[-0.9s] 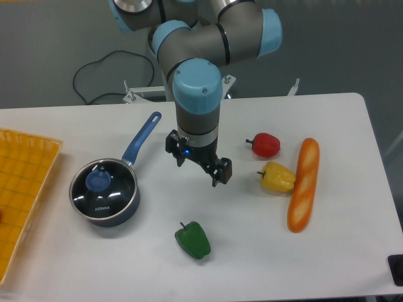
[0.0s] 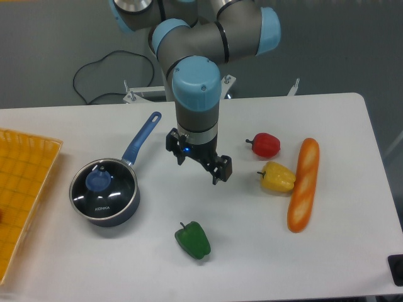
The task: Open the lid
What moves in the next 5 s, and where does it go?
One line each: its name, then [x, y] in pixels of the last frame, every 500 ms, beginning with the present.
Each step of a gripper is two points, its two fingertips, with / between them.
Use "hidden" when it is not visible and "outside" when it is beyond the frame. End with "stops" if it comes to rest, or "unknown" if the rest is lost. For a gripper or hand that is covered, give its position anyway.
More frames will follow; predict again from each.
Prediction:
gripper: [215, 180]/[183, 162] [207, 185]/[176, 167] [180, 188]/[149, 172] [146, 184]/[116, 170] [117, 188]/[88, 172] [112, 189]/[84, 173] [114, 189]/[86, 173] [114, 189]/[86, 173] [112, 190]/[85, 174] [112, 189]/[86, 174] [107, 186]/[93, 178]

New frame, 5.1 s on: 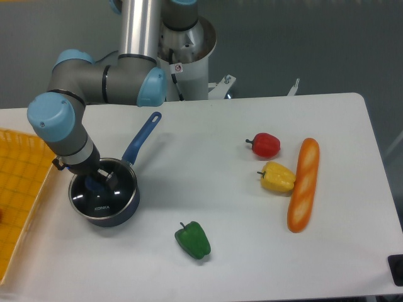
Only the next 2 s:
glass pot lid with blue knob: [103, 188] [107, 189] [126, 191] [165, 194] [189, 194]
gripper: [106, 186]/[94, 179] [107, 186]/[94, 179] [126, 188]/[113, 180] [172, 192]/[160, 184] [198, 190]/[186, 182]

